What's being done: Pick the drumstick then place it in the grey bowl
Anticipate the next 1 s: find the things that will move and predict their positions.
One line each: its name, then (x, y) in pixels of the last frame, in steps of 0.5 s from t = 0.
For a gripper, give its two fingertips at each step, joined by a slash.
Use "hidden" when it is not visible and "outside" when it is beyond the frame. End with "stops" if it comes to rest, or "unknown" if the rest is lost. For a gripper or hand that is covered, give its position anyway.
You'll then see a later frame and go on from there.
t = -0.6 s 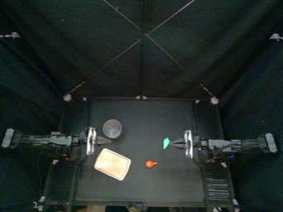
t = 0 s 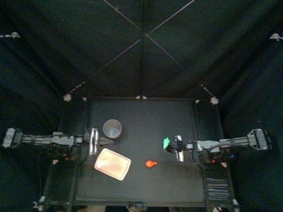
right gripper: (166, 151)/(166, 150) (161, 162)/(160, 161) (156, 169)/(154, 161)

